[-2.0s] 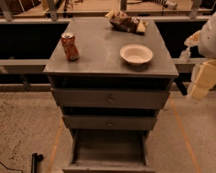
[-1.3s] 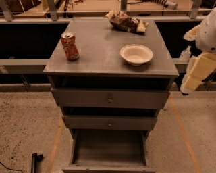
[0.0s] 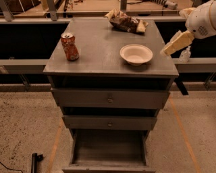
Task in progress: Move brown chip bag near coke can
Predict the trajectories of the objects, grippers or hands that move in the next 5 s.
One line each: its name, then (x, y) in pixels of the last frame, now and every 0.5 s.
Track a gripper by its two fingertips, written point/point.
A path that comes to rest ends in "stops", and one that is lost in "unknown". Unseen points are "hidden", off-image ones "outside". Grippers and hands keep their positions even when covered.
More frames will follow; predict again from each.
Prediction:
robot gripper: (162, 54)/(166, 47) (145, 44)/(149, 38) (128, 34)/(132, 29) (121, 29)/(125, 24) (117, 29)/(122, 22) (117, 28)/(121, 21) (119, 29)/(123, 21) (116, 29)/(121, 20) (119, 29)/(123, 20) (121, 26)/(124, 20) (122, 24)/(124, 20)

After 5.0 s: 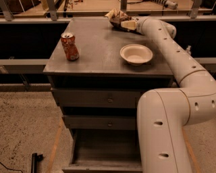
brown chip bag: (127, 22) (127, 22) (126, 21) (125, 20) (125, 20) (122, 22) (120, 24) (114, 27) (108, 32) stops
robot gripper: (122, 24)/(124, 20) (123, 26)/(125, 21) (125, 27)/(127, 23) (128, 27)/(129, 24) (129, 27)/(130, 25) (127, 29)/(128, 27) (125, 31)/(126, 28) (119, 30)/(120, 27) (114, 30)/(116, 26) (114, 30)/(116, 26) (111, 31)/(115, 27)

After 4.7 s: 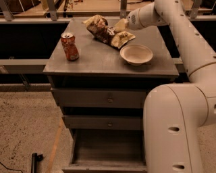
brown chip bag: (108, 32) (108, 32) (108, 32) (108, 32) (108, 32) (108, 32) (103, 32) (99, 31) (96, 32) (93, 34) (90, 37)
robot gripper: (113, 30)/(116, 26) (110, 32)/(114, 27) (106, 33)/(110, 27) (102, 34)/(107, 28) (98, 36)/(103, 29) (100, 40)/(105, 32) (103, 41)/(106, 35) (105, 41)/(106, 38) (103, 40)/(103, 37) (97, 42)/(98, 39) (93, 46)/(95, 43)

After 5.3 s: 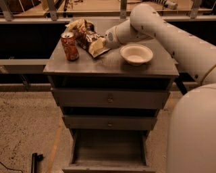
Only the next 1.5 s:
robot gripper: (92, 48)/(94, 45) (96, 46)/(98, 40) (103, 38)/(106, 32) (108, 30)/(112, 26)

